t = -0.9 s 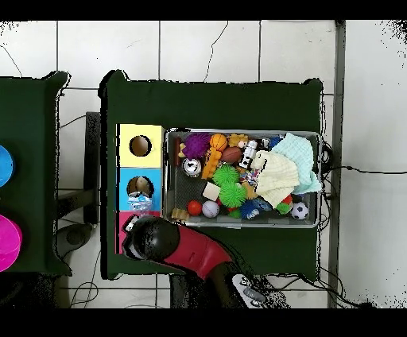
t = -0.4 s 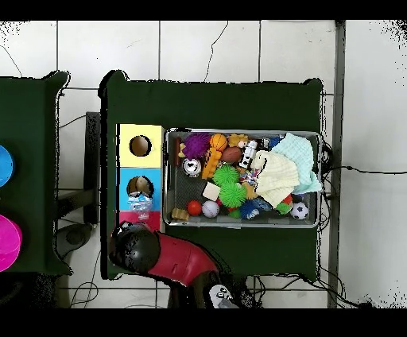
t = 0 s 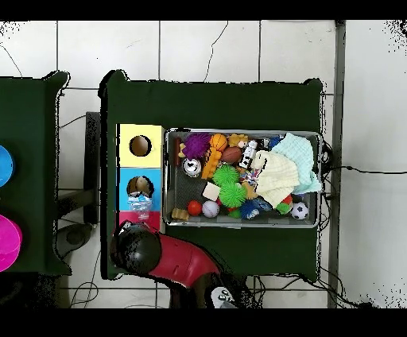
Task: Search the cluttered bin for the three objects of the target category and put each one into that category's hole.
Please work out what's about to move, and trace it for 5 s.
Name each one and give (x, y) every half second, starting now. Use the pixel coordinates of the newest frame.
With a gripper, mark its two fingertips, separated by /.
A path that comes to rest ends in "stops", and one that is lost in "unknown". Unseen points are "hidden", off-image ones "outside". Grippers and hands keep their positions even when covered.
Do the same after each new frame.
small clear plastic bottle: (141, 207) (141, 207) (141, 207) (141, 206) (141, 205) (139, 197) (140, 191) (141, 188) stops
gripper: (139, 230)/(139, 230) (145, 230)/(145, 230) (150, 229)/(150, 229) (152, 228)/(152, 228) (153, 223)/(153, 223) (149, 215)/(149, 215) (142, 213)/(142, 213) (137, 210)/(137, 210) (133, 217)/(133, 217) (150, 216)/(150, 216) (179, 205)/(179, 205)

